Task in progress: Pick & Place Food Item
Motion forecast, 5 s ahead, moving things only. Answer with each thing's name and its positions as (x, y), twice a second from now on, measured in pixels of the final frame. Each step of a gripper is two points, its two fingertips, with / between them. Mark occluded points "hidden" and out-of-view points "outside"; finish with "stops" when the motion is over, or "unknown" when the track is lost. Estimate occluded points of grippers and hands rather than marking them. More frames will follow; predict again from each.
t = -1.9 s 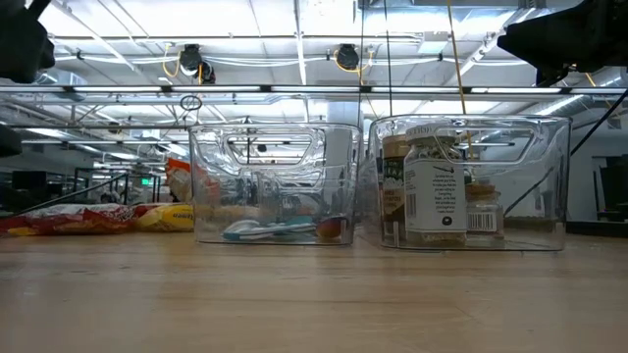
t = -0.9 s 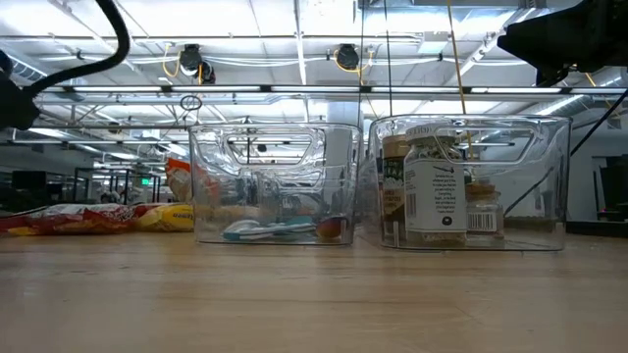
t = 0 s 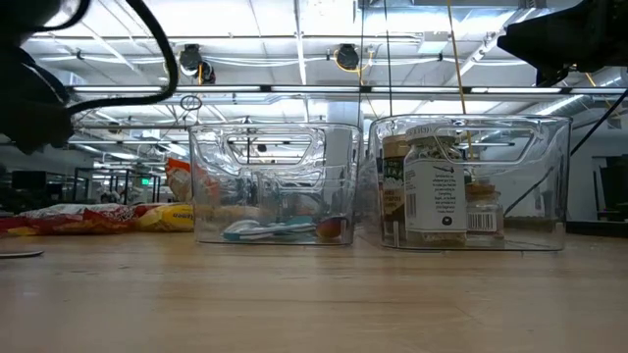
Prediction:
iridescent metal spoon: (12, 255) (12, 255) (11, 254) (10, 254) (31, 160) (52, 65) (186, 27) (288, 76) (299, 98) (292, 90) (293, 121)
robot's left gripper: outside outside outside outside outside (38, 121)/(38, 121) outside (300, 75)/(300, 75) (290, 137)/(290, 137) (290, 75)/(290, 75) (304, 176)/(304, 176)

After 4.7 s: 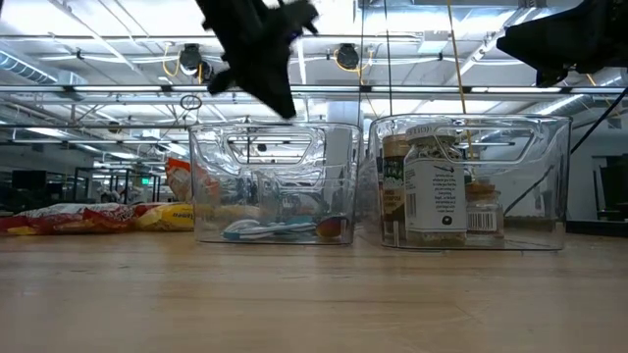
iridescent metal spoon: (289, 88) (297, 143) (305, 198) (308, 220) stops
clear bin with utensils: (275, 183) (284, 183) (293, 183) (297, 183) stops
clear bin with spice jars: (470, 182) (478, 182) (486, 182) (490, 182) stops
robot's left gripper: (292, 112)/(292, 112) (302, 209)/(302, 209) (312, 209)/(315, 208) (310, 203)/(321, 200) (298, 54)/(306, 43) (197, 99)/(206, 92) (175, 118)/(186, 113) (174, 151)/(185, 143) (155, 175)/(167, 168) (99, 198)/(136, 190) (75, 215)/(115, 216)
robot's right gripper: (502, 35)/(495, 44) (502, 35)/(495, 44) (502, 34)/(495, 43) (502, 34)/(495, 43) (502, 35)/(495, 44) (502, 37)/(495, 46) (500, 28)/(494, 37) (481, 24)/(481, 31) (468, 18)/(467, 24) (470, 23)/(467, 29) (466, 29)/(464, 35)

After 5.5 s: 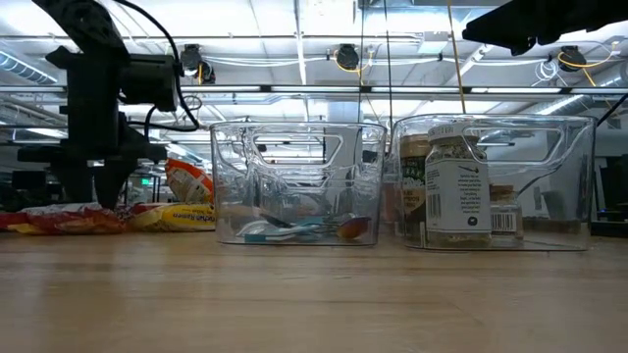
red ramen packet: (63, 219) (78, 208) (159, 115) (277, 62) (321, 116) (320, 150) (319, 185) (319, 206) stops
robot's left gripper: (83, 216)/(103, 216) (106, 201)/(107, 201) (172, 105)/(173, 105) (276, 46)/(276, 46) (322, 98)/(322, 98) (363, 135)/(363, 135) (359, 123)/(368, 108) (302, 79)/(313, 58) (228, 98)/(232, 76) (184, 143)/(187, 149) (178, 170)/(178, 177)
robot's right gripper: (466, 30)/(463, 36) (466, 30)/(463, 36) (465, 30)/(463, 37) (461, 28)/(459, 35) (460, 30)/(458, 36) (460, 30)/(458, 37) (460, 31)/(458, 37) (460, 32)/(458, 39) (460, 31)/(458, 39) (459, 27)/(458, 33) (458, 4)/(456, 12)

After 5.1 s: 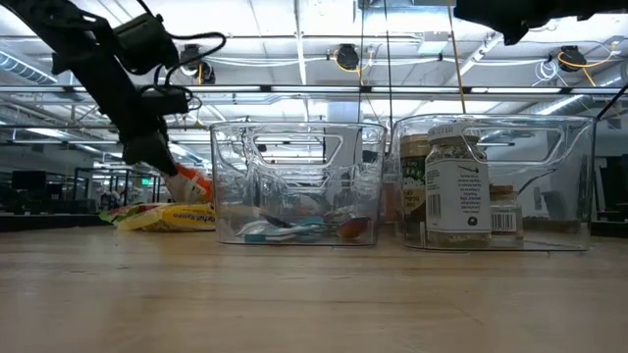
orange ramen packet: (191, 189) (209, 121) (245, 90) (287, 127) (306, 166) (305, 187) (307, 194) stops
robot's left gripper: (179, 168)/(180, 172) (208, 89)/(208, 89) (243, 56)/(243, 56) (285, 88)/(285, 88) (295, 136)/(296, 136) (307, 148)/(309, 148) (302, 161)/(305, 160) (296, 170)/(299, 169) (293, 170)/(306, 167) (286, 158)/(304, 156) (261, 125)/(276, 118)
robot's right gripper: (457, 5)/(455, 13) (450, 6)/(449, 14) (444, 2)/(443, 9) (443, 1)/(442, 9) (443, 6)/(442, 13) stops

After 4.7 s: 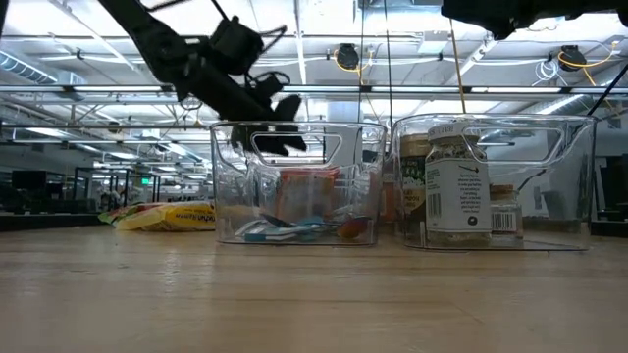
green and pink ramen packet: (147, 215) (147, 215) (147, 215) (147, 215) (149, 215) (153, 213) (157, 210) (163, 203) (197, 163) (249, 79) (276, 70)
robot's left gripper: (290, 155)/(307, 150) (229, 126)/(246, 121) (175, 175)/(196, 174) (156, 189)/(181, 187) (158, 207)/(183, 207) (165, 209)/(181, 208) (173, 208)/(174, 208) (179, 194)/(180, 194) (199, 155)/(199, 154) (252, 49)/(252, 48) (279, 44)/(279, 43)
robot's right gripper: (443, 5)/(442, 12) (443, 7)/(442, 14) (443, 5)/(442, 12) (443, 5)/(442, 12) (443, 4)/(442, 11) (443, 4)/(442, 11) (443, 4)/(442, 12) (443, 5)/(442, 12) (443, 5)/(442, 12) (428, 17)/(428, 21) (391, 19)/(398, 30)

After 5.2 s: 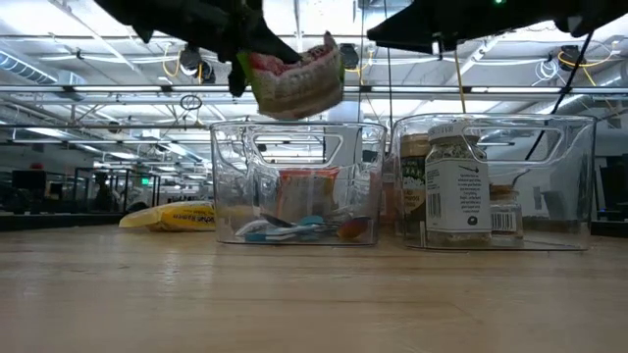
green and pink ramen packet: (294, 81) (308, 80) (307, 78) (331, 85) (342, 116) (350, 154) (355, 178) (354, 183) (352, 190) (350, 196) (349, 197)
robot's left gripper: (300, 57)/(300, 57) (316, 57)/(317, 56) (317, 55)/(317, 54) (304, 45)/(305, 40) (284, 53)/(286, 49) (284, 54)/(285, 50) (285, 51)/(287, 47) (284, 53)/(286, 50) (284, 54)/(286, 50) (284, 54)/(286, 50) (273, 73)/(275, 70)
robot's right gripper: (371, 33)/(381, 42) (351, 37)/(351, 49) (347, 59)/(348, 63) (351, 52)/(351, 52) (364, 64)/(364, 64) (384, 120)/(384, 120) (376, 144)/(376, 143) (374, 136)/(383, 129) (376, 122)/(381, 123) (386, 165)/(388, 164) (400, 110)/(402, 112)

